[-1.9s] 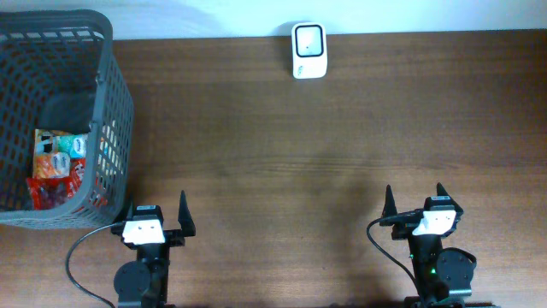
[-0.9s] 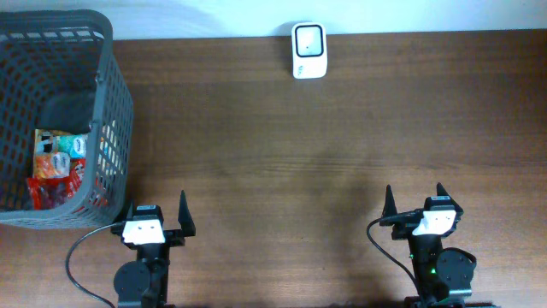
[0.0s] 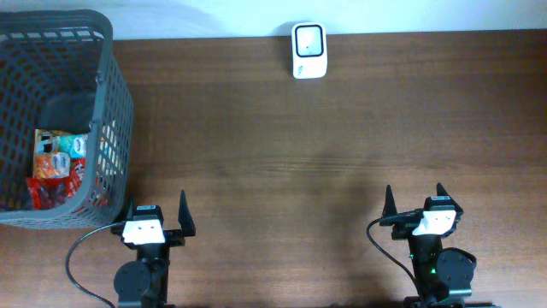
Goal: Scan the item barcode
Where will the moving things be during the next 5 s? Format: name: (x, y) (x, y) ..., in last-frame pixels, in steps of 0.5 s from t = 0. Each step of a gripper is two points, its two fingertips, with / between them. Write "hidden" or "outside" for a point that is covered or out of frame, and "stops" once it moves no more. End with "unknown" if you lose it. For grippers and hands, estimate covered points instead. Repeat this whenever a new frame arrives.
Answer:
teal tissue pack: (72, 145) (72, 145) (72, 145) (72, 145) (72, 145) (72, 145) (72, 145) (72, 145) (72, 153) stops
robot's left gripper: (133, 197)/(179, 192) (169, 181)/(217, 204) (135, 167)/(194, 188) (126, 98)/(184, 118) outside/(39, 64) outside/(26, 98) (33, 145)/(70, 117) (47, 162)/(80, 135) (48, 165)/(73, 145) (66, 161)/(66, 160) (59, 144)/(59, 144)

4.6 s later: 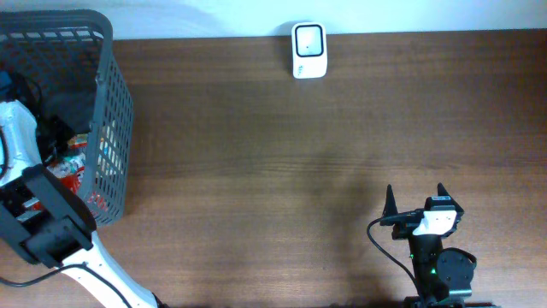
teal tissue pack: (71, 158) (72, 155) (74, 152) (73, 144) (44, 69) (228, 95) (282, 160) (297, 187) stops
orange tissue pack: (55, 167) (55, 163) (55, 159) (51, 151) (26, 88) (206, 98) (258, 146) (261, 158) stops
robot's left gripper: (67, 160)/(67, 160) (50, 134)/(50, 134) (41, 127)/(41, 127) (62, 139)/(62, 139) (23, 67)/(23, 67) (219, 82)/(219, 82) (280, 144)/(283, 144) (257, 125)/(281, 126) (110, 55)/(158, 43) (2, 139)/(37, 103) (40, 180)/(71, 147)

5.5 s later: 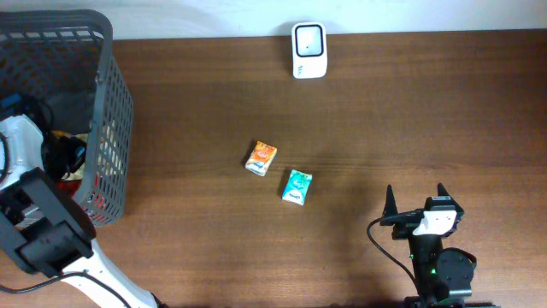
yellow snack bag: (68, 156) (70, 153) (70, 150) (70, 143) (70, 135) (57, 75) (144, 57) (315, 110) (322, 124) (329, 139) (332, 145)
robot's left gripper: (67, 197)/(93, 168) (83, 186)/(83, 186) (66, 176)/(93, 146) (78, 168)/(100, 144) (86, 154)/(86, 154) (3, 87)/(3, 87) (155, 58)/(155, 58) (295, 106)/(295, 106) (308, 129)/(336, 134) (227, 56)/(271, 60) (39, 78)/(92, 56)

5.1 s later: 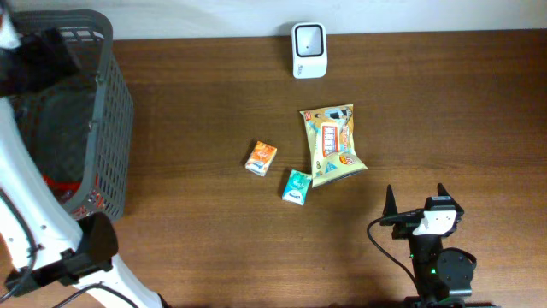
red Hacks candy bag: (67, 193) (67, 193) (67, 193) (67, 194) (64, 192) (70, 143) (104, 73) (251, 117) (234, 157) stops
robot's left gripper: (19, 87)/(71, 61) (13, 152)/(49, 117) (40, 199)/(69, 166) (55, 219)/(81, 187) (65, 204)/(67, 202) (30, 134)/(32, 131) (118, 65)/(121, 62) (252, 117)/(256, 117) (219, 138)/(242, 139) (180, 86)/(231, 83) (135, 79)/(197, 74)

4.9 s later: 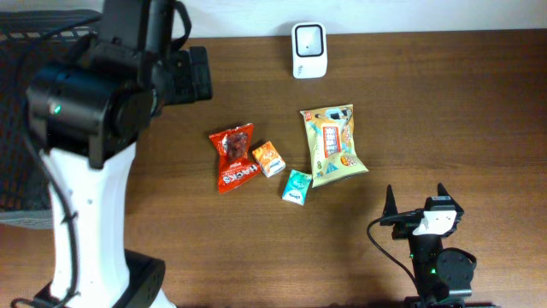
robot's left gripper: (134, 76)/(196, 70) (185, 118)/(233, 119) (196, 123)/(241, 122) (196, 122)/(242, 121) (197, 123)/(242, 122) (177, 126)/(220, 117) (173, 130)/(217, 122) (174, 133)/(218, 125) stops
robot's right gripper: (392, 186)/(438, 185) (392, 186)/(438, 185) (370, 191)/(415, 174) (363, 221)/(409, 184) (387, 161)/(437, 136) (331, 135)/(365, 135) (320, 121)/(347, 126) (308, 130)/(328, 130) (305, 137)/(325, 137) (308, 139)/(327, 139) (321, 142)/(322, 142)

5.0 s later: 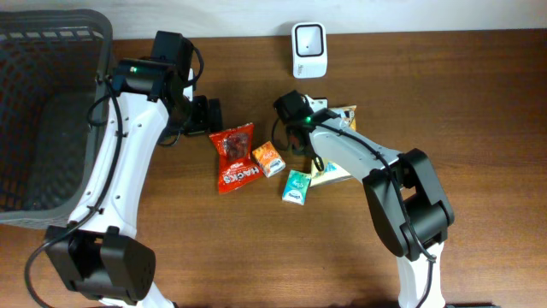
yellow snack bag: (332, 145) (320, 147) (291, 145) (300, 154) (292, 151) (286, 149) (286, 149) (286, 149) (287, 149) (292, 147) (295, 145)
robot's left gripper: (171, 136)/(215, 128) (170, 136)/(214, 128) (170, 136)/(214, 128) (170, 137)/(214, 130) (170, 135)/(214, 128) (170, 135)/(214, 128) (200, 145)/(242, 138) (250, 179)/(284, 175) (269, 178)/(297, 172) (284, 173)/(294, 171) (286, 171)/(286, 171)
robot's right gripper: (321, 142)/(322, 142) (307, 132)/(307, 132) (282, 130)/(282, 130) (309, 146)/(309, 146) (321, 126)/(321, 126) (302, 128)/(318, 131) (355, 107)/(391, 123) (375, 103)/(410, 122) stops

